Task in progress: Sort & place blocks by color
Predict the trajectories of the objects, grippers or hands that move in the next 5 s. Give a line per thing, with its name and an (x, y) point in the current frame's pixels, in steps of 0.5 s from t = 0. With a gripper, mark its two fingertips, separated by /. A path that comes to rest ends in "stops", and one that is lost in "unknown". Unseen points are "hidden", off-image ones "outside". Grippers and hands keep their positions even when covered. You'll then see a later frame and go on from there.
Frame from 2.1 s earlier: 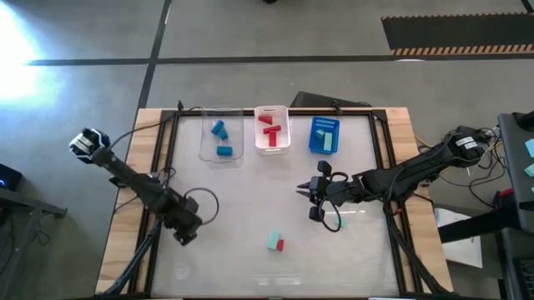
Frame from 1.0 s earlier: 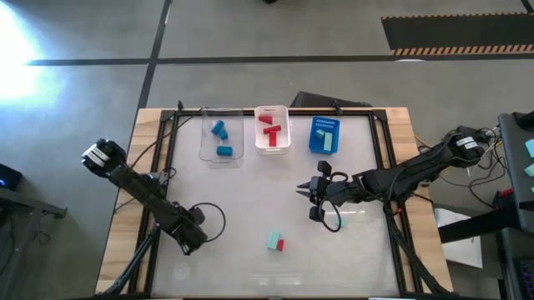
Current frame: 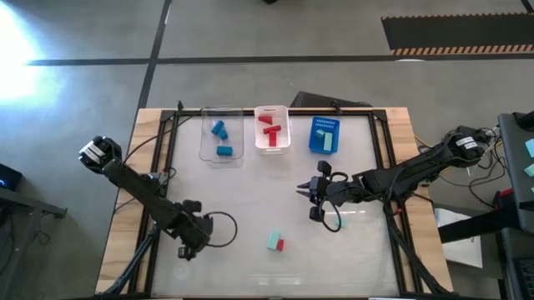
robot's left gripper: (198, 232)/(198, 237) (204, 223)/(196, 235) (204, 226)/(196, 236) (201, 227)/(197, 232) (229, 199)/(227, 206) (230, 132)/(231, 139) (232, 121)/(234, 127) stops

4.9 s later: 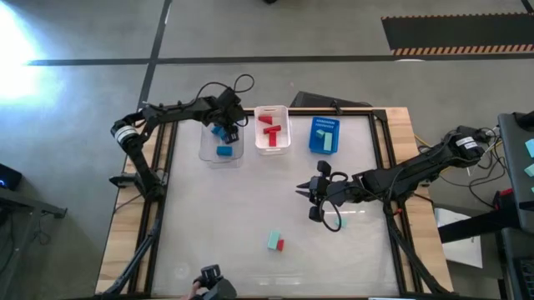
robot's left gripper: (233, 120)/(235, 128) (235, 114)/(238, 124) (253, 147)/(255, 160) (255, 169)/(255, 182) (255, 169)/(255, 182) (255, 169)/(255, 182) (255, 167)/(256, 181) (255, 166)/(256, 179) (255, 166)/(256, 179) (252, 154)/(255, 168) (248, 145)/(253, 159)
robot's right gripper: (297, 191)/(297, 188) (296, 191)/(297, 189) (296, 200)/(297, 197) (299, 209)/(300, 206) (319, 222)/(320, 219) (343, 227)/(345, 220) (340, 232)/(343, 221) (341, 231)/(343, 220) (339, 228)/(341, 222) (314, 220)/(316, 214) (301, 174)/(303, 168)

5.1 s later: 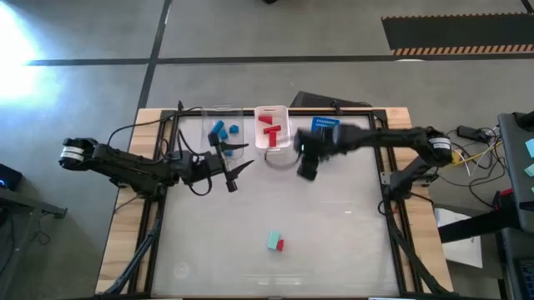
robot's left gripper: (248, 146)/(253, 159) (249, 146)/(253, 159) (249, 146)/(253, 159) (249, 146)/(253, 159) (249, 147)/(254, 161) (251, 158)/(254, 171) (255, 205)/(255, 218) (265, 222)/(265, 235) (272, 227)/(272, 241) (276, 232)/(276, 239) (267, 230)/(267, 231)
robot's right gripper: (304, 162)/(307, 156) (321, 135)/(325, 132) (319, 143)/(323, 139) (317, 139)/(323, 134) (302, 161)/(306, 154) (288, 207)/(289, 198) (290, 217)/(289, 207) (288, 220)/(286, 210) (298, 227)/(296, 218) stops

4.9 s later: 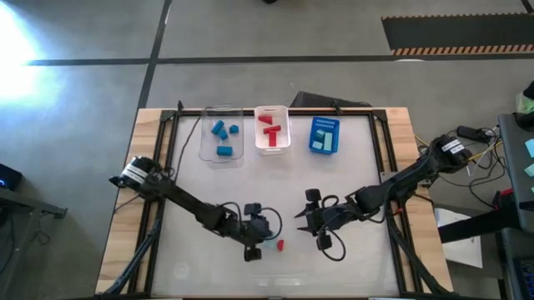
mint green rectangular block: (270, 239) (248, 225) (250, 224) (250, 224) (249, 223) (249, 223) hidden hidden (272, 214) (266, 211) (264, 205)
robot's left gripper: (271, 235)/(271, 235) (248, 222)/(249, 222) (245, 232)/(245, 232) (246, 234)/(246, 234) (240, 228)/(240, 228) (246, 228)/(252, 231) (245, 220)/(256, 225) (247, 220)/(252, 223) (275, 207)/(277, 214) (268, 208)/(268, 216) (268, 203)/(268, 211)
robot's right gripper: (297, 228)/(295, 219) (296, 224)/(294, 215) (292, 202)/(291, 195) (297, 182)/(297, 177) (298, 184)/(298, 180) (298, 184)/(298, 180) (298, 184)/(298, 180) (299, 185)/(299, 181) (295, 196)/(294, 192) (295, 202)/(294, 197) (273, 210)/(271, 195)

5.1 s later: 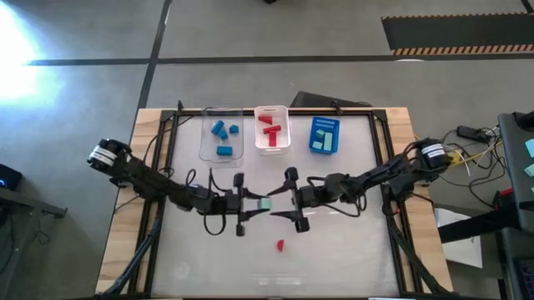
mint green rectangular block: (264, 203) (265, 203) (265, 203) (265, 200) hidden hidden hidden hidden (321, 131) stops
red half-round block: (280, 245) (280, 245) (280, 245) (280, 245) (280, 245) (280, 245) (280, 245) (280, 245) (280, 245) (280, 240) (280, 227)
robot's left gripper: (269, 201)/(269, 209) (269, 199)/(270, 207) (269, 198)/(270, 208) (268, 192)/(270, 207) (256, 182)/(259, 199) (252, 172)/(257, 189) (252, 172)/(258, 189) (255, 191)/(258, 208) stops
robot's right gripper: (270, 212)/(267, 195) (261, 208)/(259, 193) (261, 205)/(260, 197) (261, 205)/(260, 197) (282, 171)/(283, 165) (314, 119)/(318, 115) (315, 124)/(323, 118) (306, 149)/(312, 140) (296, 232)/(295, 217) (286, 247)/(281, 234) (279, 254)/(273, 243)

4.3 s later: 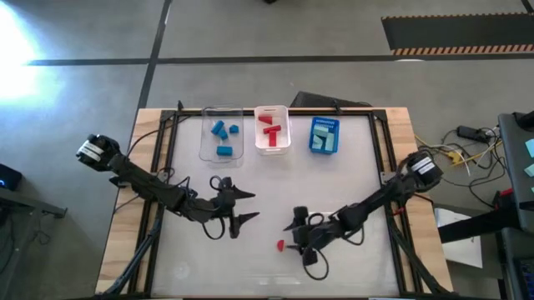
red half-round block: (280, 245) (280, 232) (280, 219) (280, 206) (274, 160) (268, 124) (263, 125) stops
robot's left gripper: (255, 196)/(259, 212) (256, 195)/(259, 212) (256, 195)/(259, 212) (256, 195)/(259, 212) (249, 177)/(255, 195) (245, 172)/(251, 189) (229, 183)/(229, 187) (218, 174)/(218, 174) (212, 174)/(212, 174) stops
robot's right gripper: (286, 246)/(284, 231) (282, 252)/(275, 240) (277, 252)/(274, 245) (273, 212)/(271, 208) (278, 117)/(279, 115) (268, 117)/(273, 110) (280, 155)/(282, 147) (315, 164)/(315, 160) (332, 163)/(332, 162) (337, 162)/(337, 161) (337, 164)/(337, 163)

